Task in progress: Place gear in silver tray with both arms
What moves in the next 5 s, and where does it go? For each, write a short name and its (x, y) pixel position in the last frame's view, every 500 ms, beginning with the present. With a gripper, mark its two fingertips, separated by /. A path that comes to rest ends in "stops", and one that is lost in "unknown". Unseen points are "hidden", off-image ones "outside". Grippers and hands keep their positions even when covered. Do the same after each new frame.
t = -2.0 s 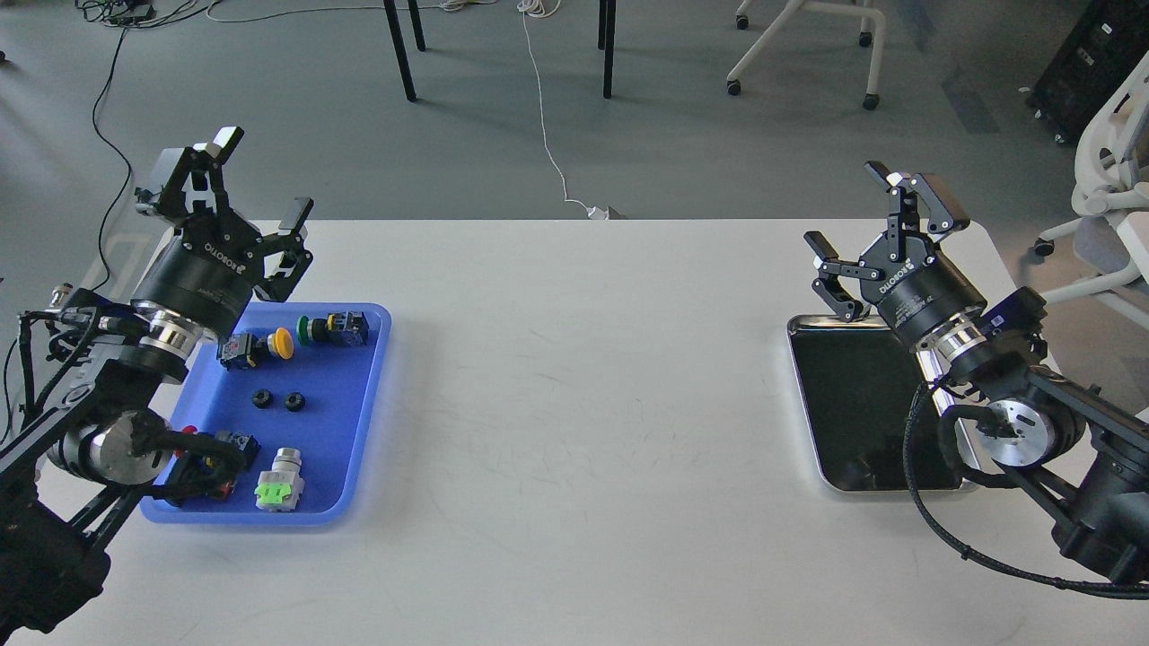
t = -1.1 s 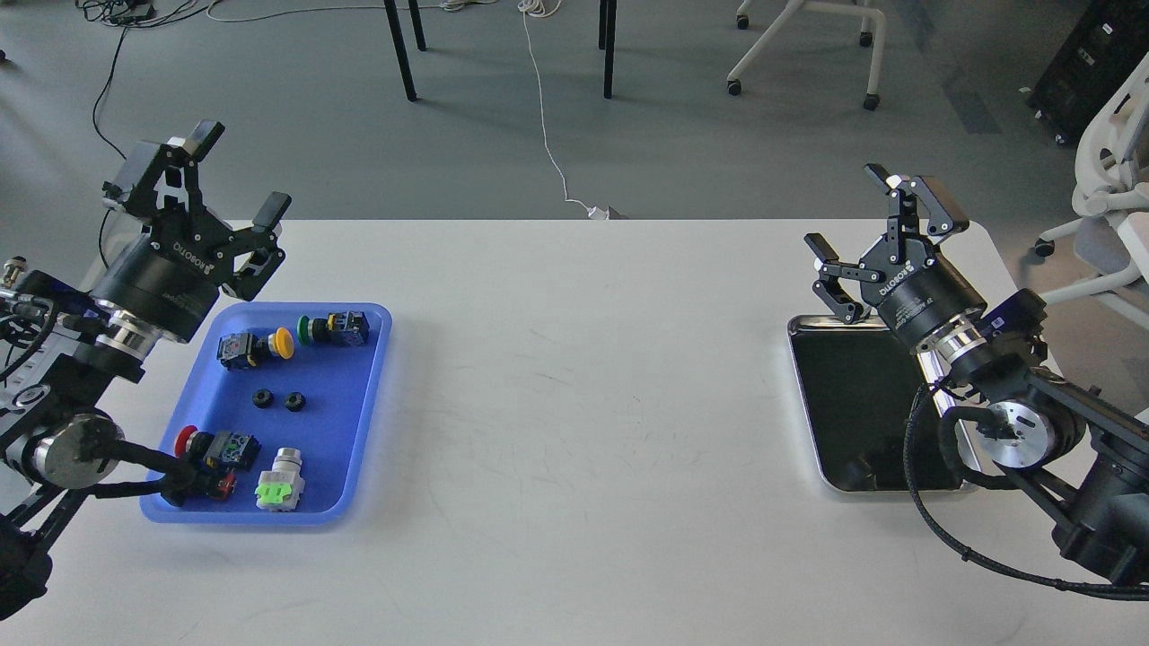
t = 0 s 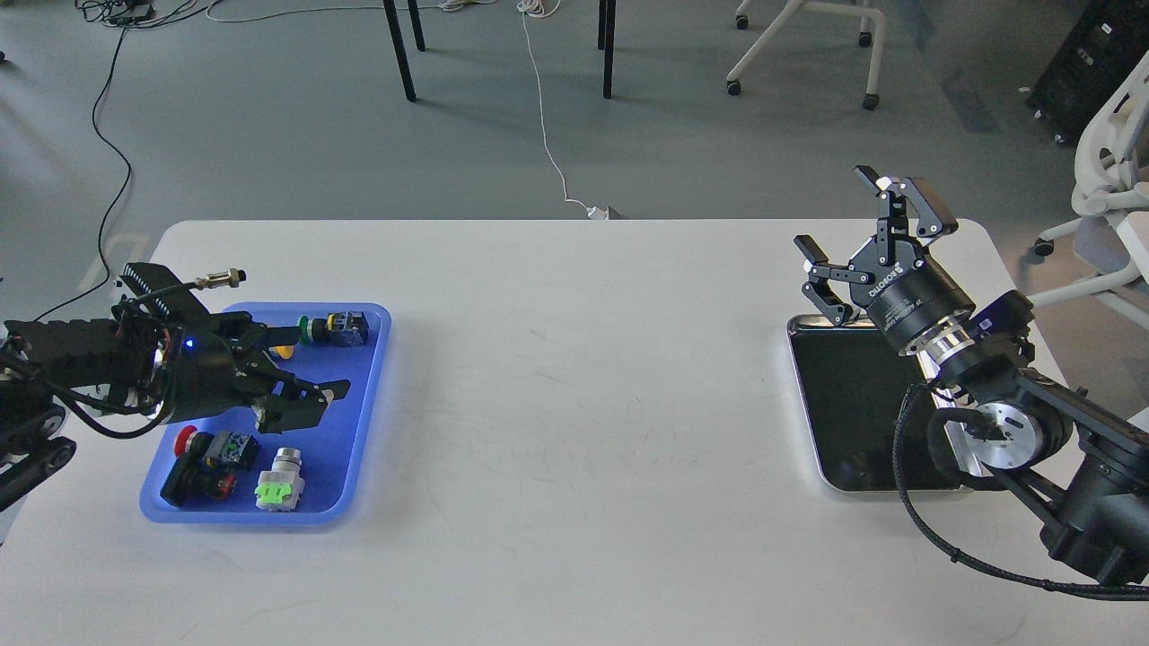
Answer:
small black gear: hidden hidden (294, 400) (295, 400) (295, 400) (296, 400) (356, 347) (469, 334) (615, 361) (620, 406) (624, 416)
robot's left gripper: (345, 383)/(298, 338) (351, 403)/(316, 358) (325, 403)/(298, 372) (315, 410)/(294, 385) (310, 410)/(290, 387) (306, 404)/(298, 395) (324, 375)/(318, 367) (497, 327)/(493, 316) (639, 371)/(633, 361) (626, 403)/(621, 393) (634, 416)/(629, 405)
robot's right gripper: (858, 170)/(802, 233) (853, 171)/(798, 234) (856, 170)/(801, 233) (855, 170)/(800, 233) (856, 168)/(800, 232) (857, 168)/(801, 231) (857, 167)/(801, 231) (893, 158)/(834, 221) (967, 160)/(893, 217) (972, 167)/(899, 224) (972, 169)/(899, 226)

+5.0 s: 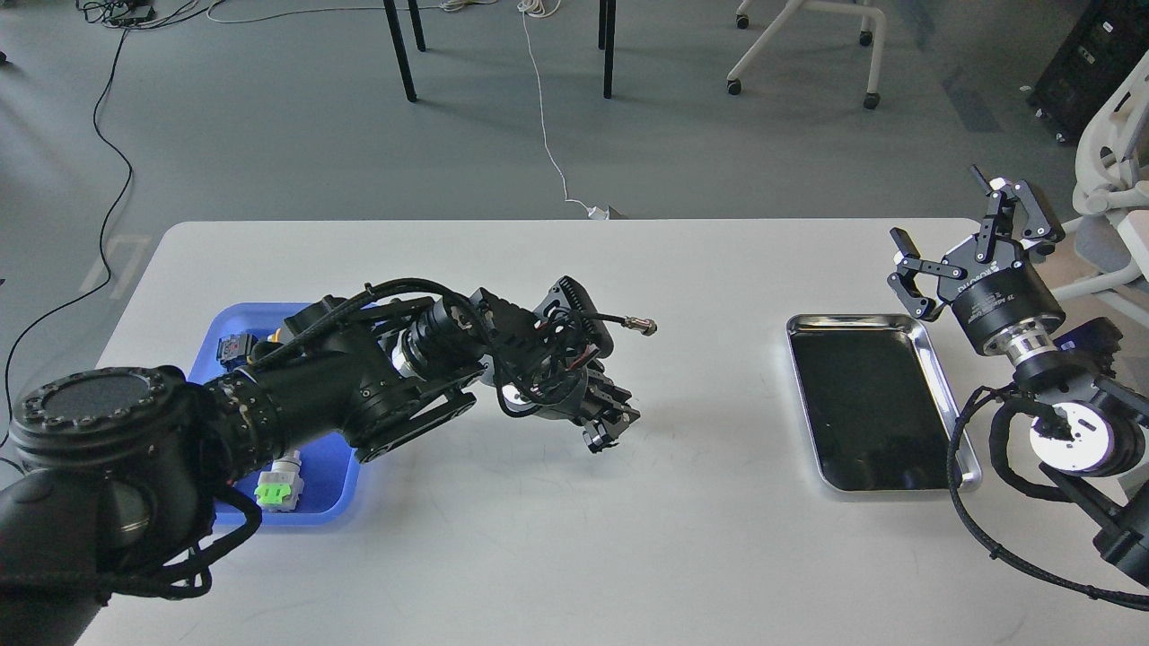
robot's left gripper: (633, 416)/(628, 405) (629, 438)/(618, 414) (649, 427)/(622, 367) (739, 242)/(691, 245) (419, 145)/(448, 207) (337, 121)/(391, 186) (340, 128)/(394, 192) stops
robot's right gripper: (972, 169)/(899, 226) (976, 169)/(903, 226) (975, 170)/(902, 227) (922, 156)/(869, 224) (715, 248)/(747, 277) (631, 411)/(669, 367) (615, 434)/(634, 383) (611, 437)/(627, 396) (613, 440)/(628, 402) (611, 436)/(622, 408) (618, 435)/(627, 413)

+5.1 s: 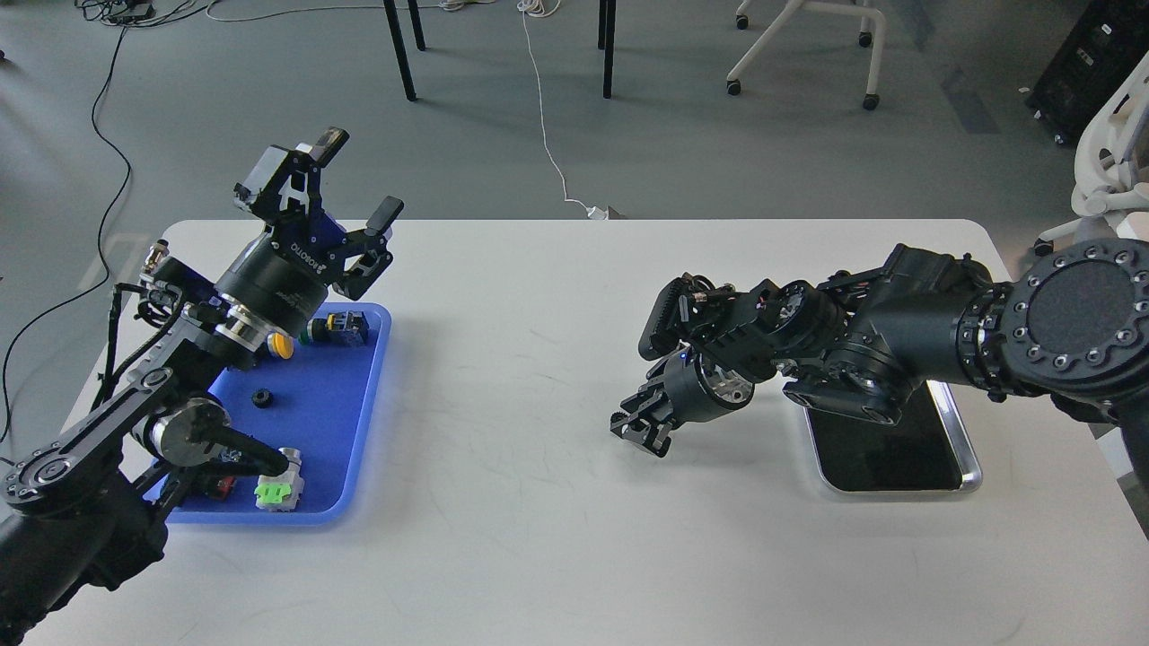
small black gear: (618, 424) (618, 423) (655, 387) (776, 331) (888, 374) (857, 379) stops
robot's left gripper: (338, 135)/(393, 199) (338, 137)/(393, 200) (337, 137)/(392, 200) (341, 138)/(395, 201) (346, 137)/(401, 201) (351, 137)/(406, 200) (348, 136)/(402, 200) (359, 143)/(404, 206) (419, 333)/(375, 319) (316, 406)/(267, 372) (279, 407)/(231, 379)
robot's right gripper: (621, 433)/(629, 414) (623, 429)/(627, 419) (612, 408)/(617, 398) (800, 325)/(807, 317) (892, 379)/(900, 371) (855, 393)/(873, 373) (833, 352)/(880, 317) (828, 182)/(847, 224) (902, 167)/(864, 231) stops

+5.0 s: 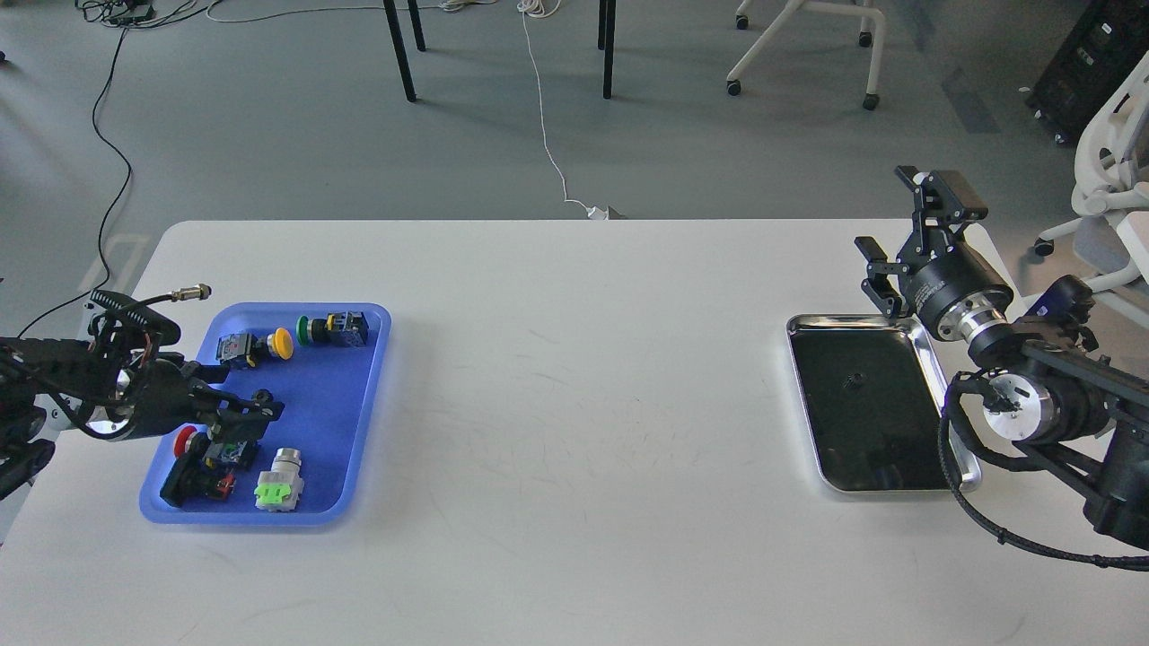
small black gear: (262, 398) (262, 398) (278, 390) (362, 337) (470, 365) (579, 392) (614, 403) (612, 411) (611, 420) stops
robot's left gripper: (279, 407)/(232, 379) (278, 404)/(253, 389) (272, 400)/(263, 394) (361, 334)/(352, 326) (575, 339)/(568, 327) (651, 398)/(645, 385) (616, 401)/(609, 387) (621, 418)/(614, 403) (626, 444)/(604, 393) (768, 407)/(723, 355) (483, 165)/(494, 219)
robot's right gripper: (900, 169)/(862, 234) (901, 170)/(863, 234) (897, 172)/(858, 236) (903, 169)/(864, 234) (948, 176)/(891, 237) (969, 182)/(910, 243) (969, 182)/(911, 243) (970, 184)/(912, 245) (971, 188)/(913, 249) (947, 187)/(899, 251) (775, 240)/(799, 279)

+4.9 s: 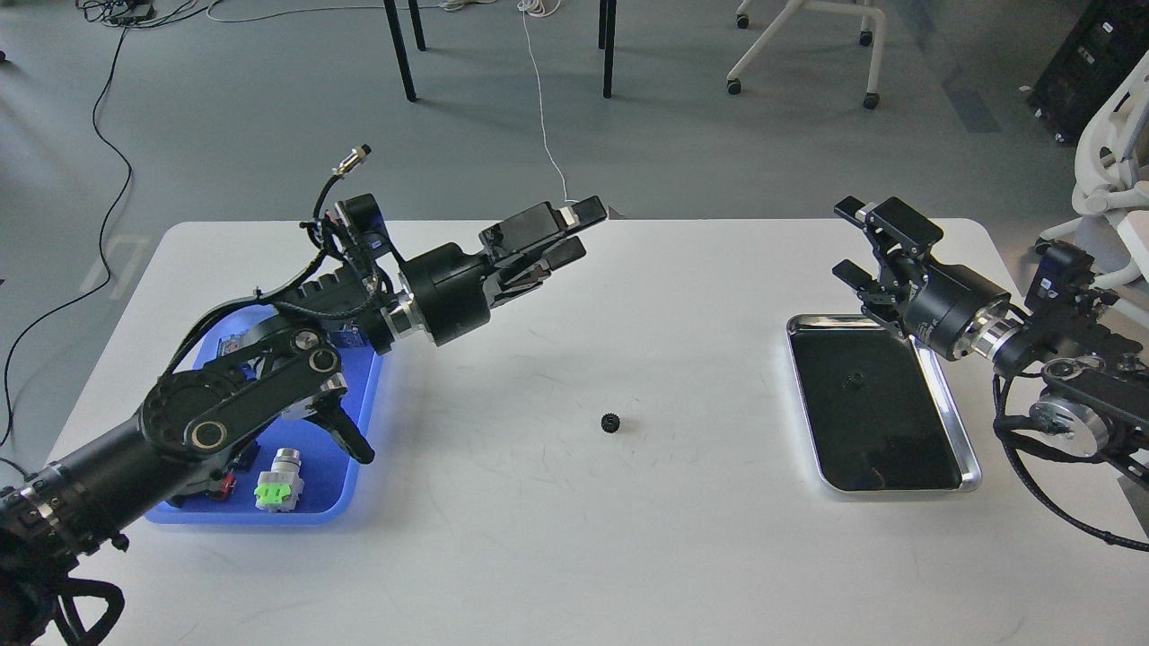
robot's left gripper: (602, 207)/(586, 245) (326, 122)/(379, 185) (317, 128)/(372, 190) (322, 138)/(376, 199) (323, 143)/(377, 204) (322, 149)/(376, 210) stops
robot's right gripper: (843, 204)/(839, 262) (678, 333)/(725, 312) (608, 439)/(636, 385) (613, 441)/(639, 388) (605, 436)/(628, 393) (611, 439)/(634, 398) (605, 433)/(624, 398) (602, 441)/(620, 406) (606, 435)/(615, 417) stops

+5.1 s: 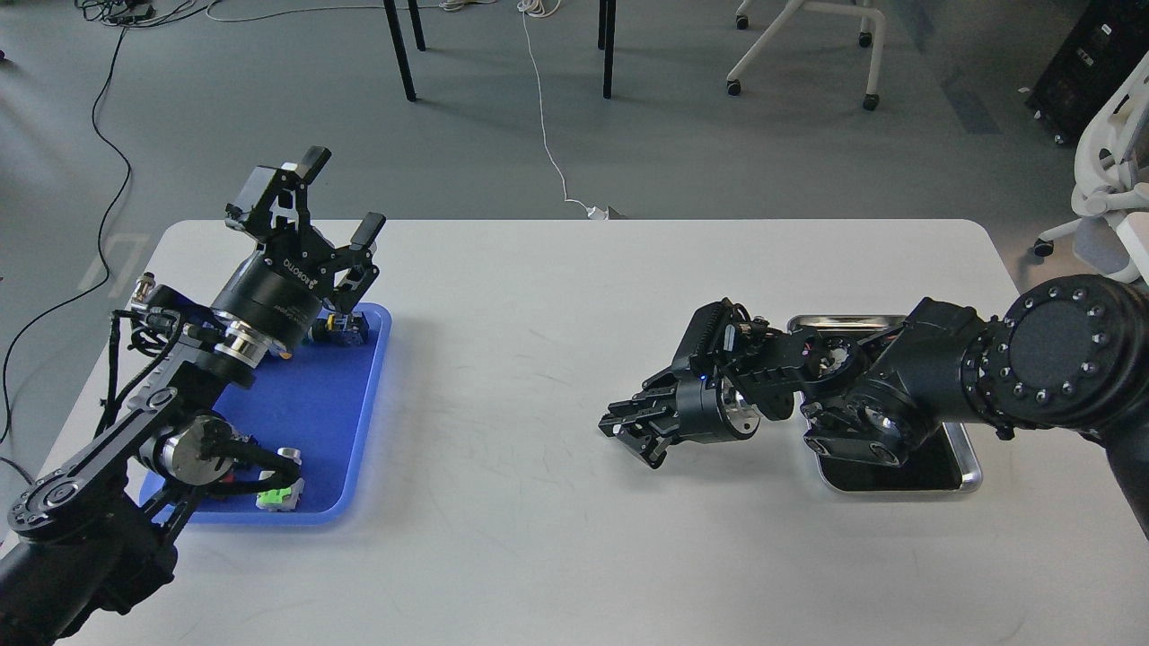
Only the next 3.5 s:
small black gear: (610, 424) (596, 388) (579, 356) (745, 377) (890, 397) (879, 426) stops
robot's left gripper: (320, 154)/(375, 214) (321, 155)/(376, 215) (324, 156)/(379, 216) (344, 158)/(398, 218) (347, 159)/(402, 219) (345, 155)/(401, 215) (346, 156)/(401, 216) (362, 188)/(413, 246)
robot's right gripper: (609, 430)/(614, 420) (607, 421)/(613, 410) (578, 362)/(584, 352) (828, 351)/(834, 341) (891, 402)/(899, 391) (875, 443)/(903, 407) (838, 346)/(884, 311) (869, 127)/(876, 185)

